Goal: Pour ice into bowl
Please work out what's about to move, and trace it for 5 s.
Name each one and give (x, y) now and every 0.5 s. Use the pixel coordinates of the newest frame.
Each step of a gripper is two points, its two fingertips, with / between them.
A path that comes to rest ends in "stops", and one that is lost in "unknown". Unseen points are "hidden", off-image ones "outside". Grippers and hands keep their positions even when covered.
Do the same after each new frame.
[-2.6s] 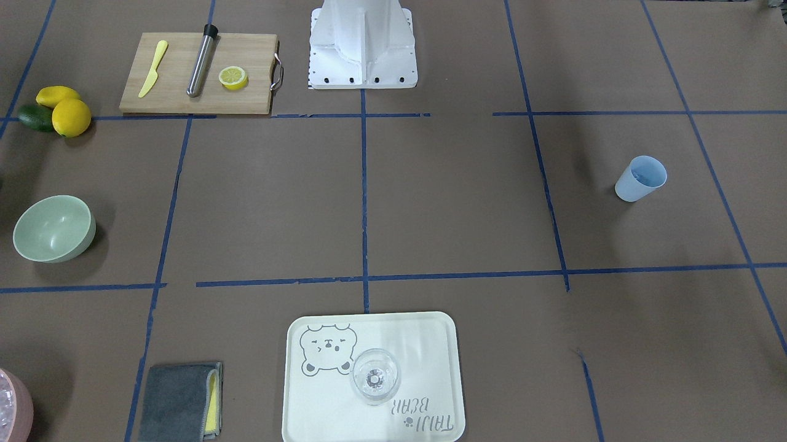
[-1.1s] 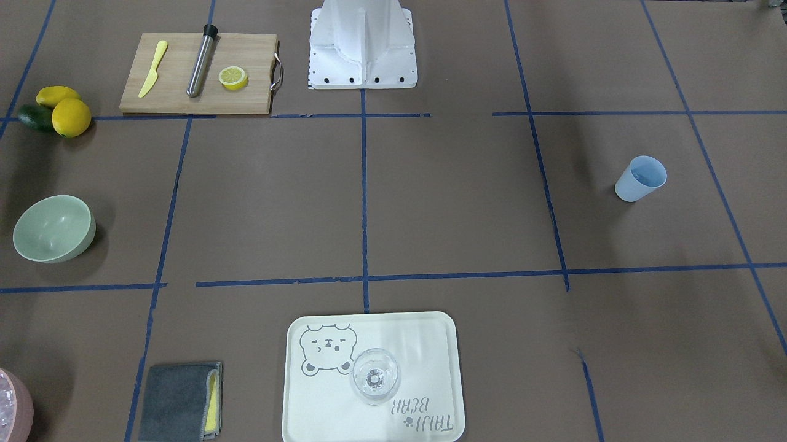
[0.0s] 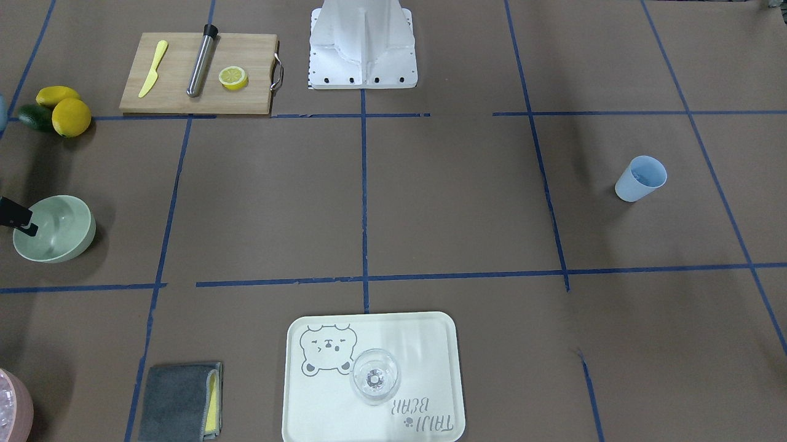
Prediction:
pale green bowl: (54, 228) (58, 223) (63, 218) (72, 213) (110, 209) (209, 201) (338, 181) (417, 168) (441, 176) (459, 187) (471, 194)
robot's left gripper: outside outside outside outside outside (781, 136)/(735, 125) (737, 132)/(696, 123) (702, 140)/(663, 135) (660, 142)/(624, 139) (656, 143)/(620, 140) (661, 156)/(625, 155)
robot's right gripper: (31, 231)/outside (41, 227)/(7, 231) (34, 228)/(31, 228) (44, 220)/(41, 220) (89, 215)/(86, 215) (188, 205)/(186, 205) (311, 183)/(309, 183) (387, 166)/(385, 166) (430, 181)/(428, 181) (443, 186)/(436, 185) (461, 183)/(429, 179)

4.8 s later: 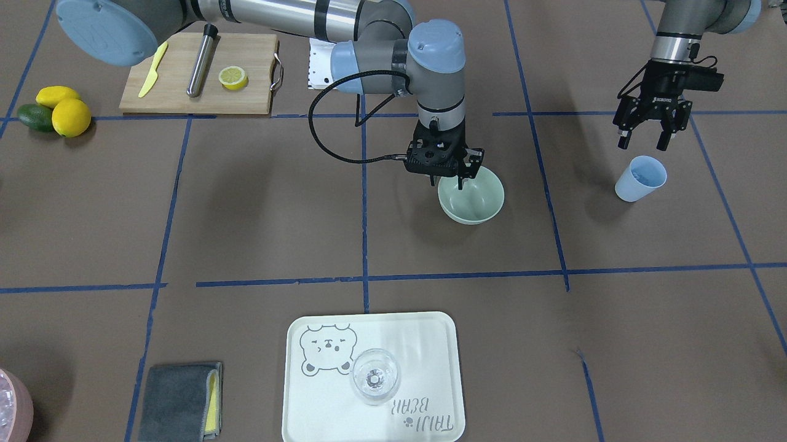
robot's left gripper: (659, 150)/(623, 148) (660, 166)/(624, 166) (662, 170)/(624, 171) (663, 178)/(625, 180) (652, 185)/(614, 187) (652, 186)/(614, 189) (653, 187)/(615, 189) (658, 187)/(619, 190) (658, 189)/(623, 192) (656, 193)/(627, 195) (652, 194)/(619, 195)
robot's right gripper: (456, 185)/(433, 182) (459, 177)/(415, 169) (454, 177)/(408, 167) (452, 177)/(406, 168) (451, 178)/(405, 169) (452, 174)/(406, 165) (450, 174)/(404, 165) (442, 174)/(396, 165) (430, 172)/(385, 164) (396, 171)/(351, 164) (344, 170)/(299, 165)

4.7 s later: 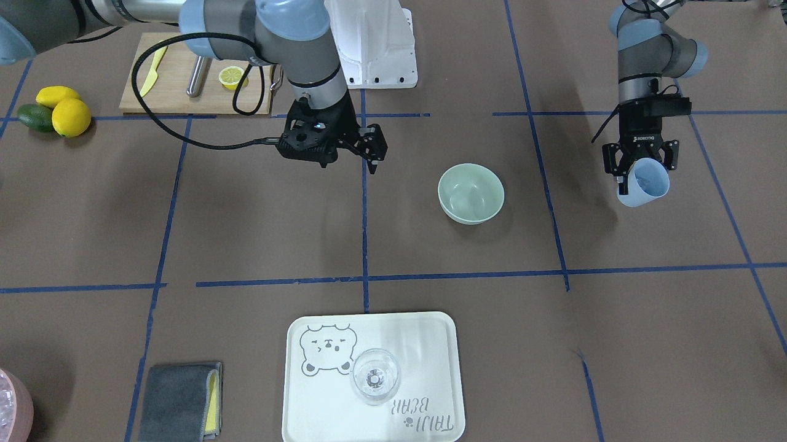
light blue cup: (644, 182) (621, 185) (602, 188) (584, 191) (566, 189) (548, 181) (546, 179) (546, 177) (546, 175) (546, 174) (555, 171)
pile of ice cubes: (644, 183) (622, 185) (603, 188) (584, 190) hidden hidden hidden hidden (469, 201) stops
robot's left gripper: (657, 193)/(626, 195) (641, 196)/(607, 197) (601, 203)/(565, 201) (598, 205)/(561, 209) (591, 197)/(556, 205) (565, 186)/(541, 197) (561, 181)/(550, 196) (562, 177)/(563, 191) (552, 175)/(556, 189) (549, 175)/(553, 190) (554, 170)/(552, 187)
robot's right gripper: (372, 170)/(327, 164) (329, 172)/(284, 168) (293, 176)/(247, 172) (263, 183)/(217, 180) (260, 185)/(213, 182) (258, 187)/(211, 184) (252, 191)/(205, 186) stops

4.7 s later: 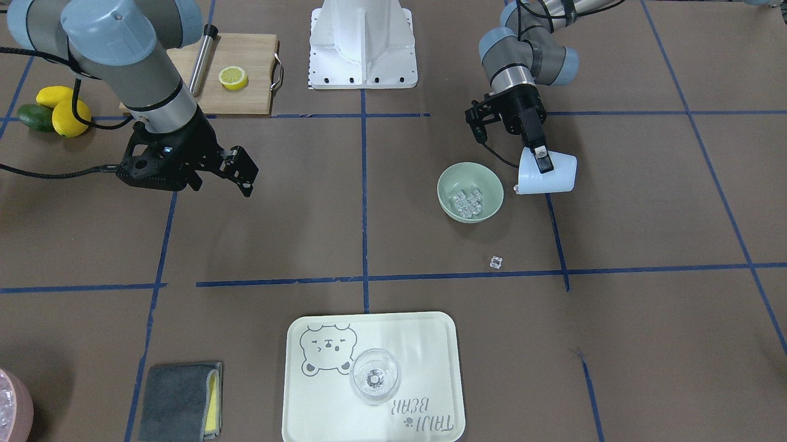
light blue cup: (546, 173) (560, 170) (574, 168) (598, 165) (627, 163) (649, 162) (636, 167) (624, 173) (618, 176) (624, 174) (631, 171)
robot's left gripper: (550, 173)/(553, 188) (556, 169)/(551, 187) (573, 168)/(569, 186) (624, 161)/(621, 178) (653, 155)/(649, 173) (655, 159)/(653, 176) (648, 164)/(645, 180) (634, 173)/(629, 187) (626, 181)/(610, 191) (640, 182)/(612, 186) (647, 183)/(614, 182)

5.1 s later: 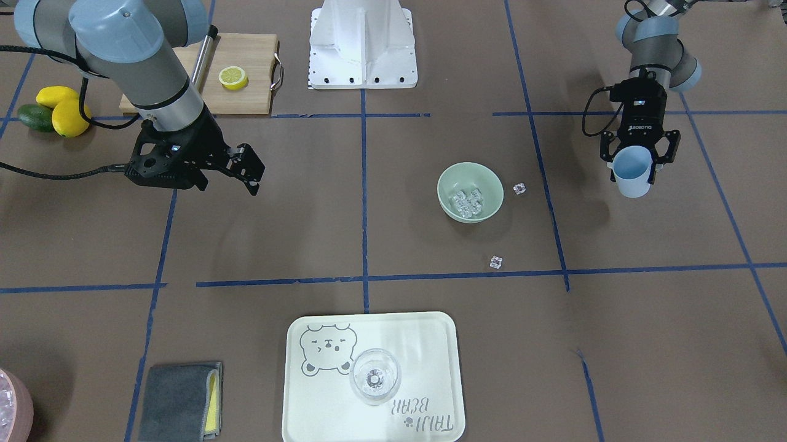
light blue cup: (632, 171) (639, 174) stops
robot's left gripper: (649, 183)/(615, 181) (652, 185)/(618, 181) (661, 189)/(629, 187) (661, 191)/(631, 188) (659, 191)/(629, 188) (663, 188)/(623, 183) (660, 187)/(620, 182) (670, 178)/(630, 172) (670, 173)/(631, 166) (668, 162)/(629, 154) (670, 147)/(631, 137)
robot's right gripper: (254, 191)/(207, 187) (246, 194)/(197, 191) (247, 193)/(198, 191) (293, 188)/(246, 186) (351, 181)/(305, 178) (390, 184)/(346, 182) (418, 182)/(375, 180) (429, 185)/(387, 184) (447, 189)/(405, 187) (455, 191)/(413, 190) (454, 189)/(414, 188)

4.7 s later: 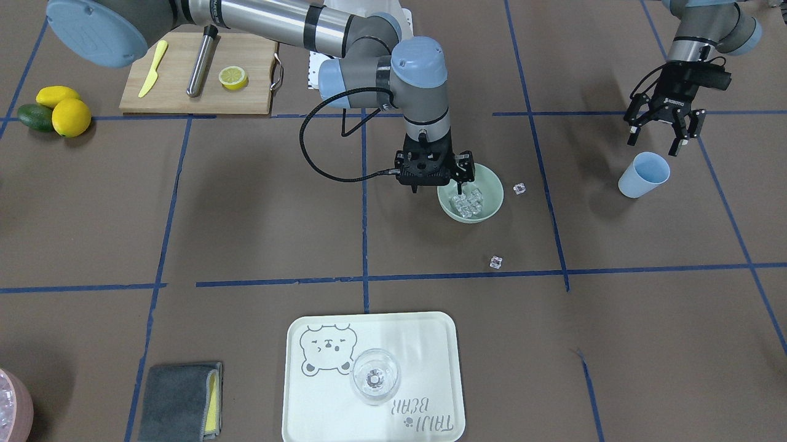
pale green bowl: (470, 193) (470, 193) (470, 193) (466, 188) (460, 182) (403, 185) (281, 200) (159, 215) (100, 218) (82, 213) (65, 209)
pile of ice cubes: (466, 203) (466, 203) (466, 203) (463, 198) (458, 191) (404, 194) (290, 207) (177, 221) (121, 222) (102, 216) (85, 210)
robot's left gripper: (670, 156)/(631, 146) (671, 141)/(633, 130) (670, 135)/(632, 123) (665, 134)/(627, 121) (682, 144)/(641, 131) (714, 176)/(665, 164) (739, 199)/(685, 184) (784, 195)/(728, 179) outside/(735, 181) outside/(735, 184) outside/(736, 188)
robot's right gripper: (456, 190)/(415, 189) (454, 189)/(416, 188) (451, 191)/(428, 191) (443, 192)/(441, 192) (446, 190)/(444, 190) (378, 182)/(375, 182) (225, 210)/(223, 210) (93, 228)/(90, 228) (50, 217)/(47, 217) (44, 207)/(29, 208) (35, 200)/outside

